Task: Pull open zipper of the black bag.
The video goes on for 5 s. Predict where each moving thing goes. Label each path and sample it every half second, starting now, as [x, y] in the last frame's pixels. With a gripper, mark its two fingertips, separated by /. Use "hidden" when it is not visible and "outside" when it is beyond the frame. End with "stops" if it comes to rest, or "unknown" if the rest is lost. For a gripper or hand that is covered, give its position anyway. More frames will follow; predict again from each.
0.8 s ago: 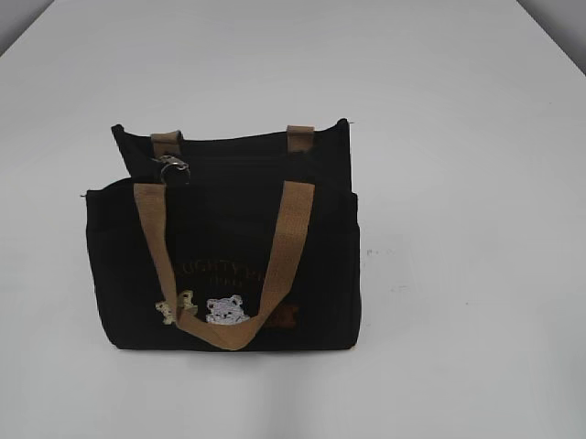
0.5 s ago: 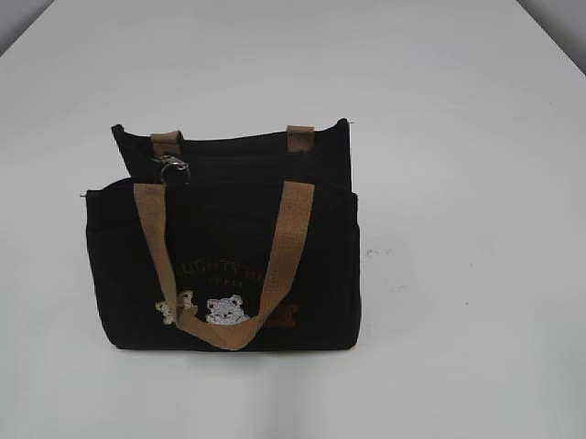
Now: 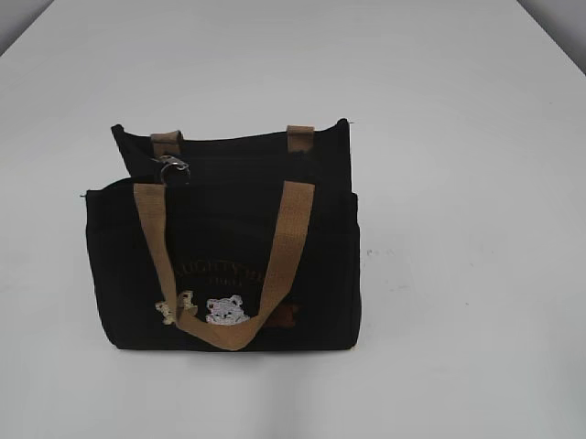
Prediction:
black bag with brown handles: [225, 243] [225, 243] [225, 243] [225, 243] [225, 243] [226, 243] [228, 242] [236, 237] stops
metal ring zipper pull: [174, 170] [174, 170] [174, 170] [174, 170] [174, 170] [175, 169] [178, 166] [183, 162] [189, 163] [195, 162] [212, 158]
robot's left gripper: outside outside outside [89, 134]/[123, 118] [98, 139]/[132, 124] [128, 179]/[158, 167] [159, 166]/[161, 165] [161, 150]/[161, 150] stops
robot's right gripper: outside outside outside outside outside [437, 184]/[466, 155] [252, 135]/[276, 105] [185, 155]/[204, 124] [196, 168]/[208, 140] [206, 160]/[210, 149] [220, 153]/[222, 146]

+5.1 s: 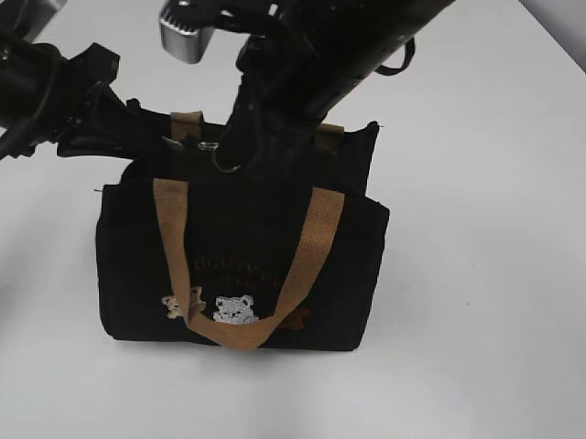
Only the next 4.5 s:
black bag with brown handles: [240, 236] [261, 236] [259, 236] [251, 241] [245, 243] stops
metal ring zipper pull: [221, 155] [374, 147] [446, 142] hidden hidden hidden hidden hidden hidden hidden
robot's left gripper: [162, 151]/[162, 151] [162, 152]/[162, 152] [159, 155]/[160, 155] [51, 135]/[93, 132] outside outside stops
robot's right gripper: [234, 150]/[236, 143] [375, 139]/[378, 134] [450, 137]/[455, 134] [461, 111]/[505, 101] outside outside stops

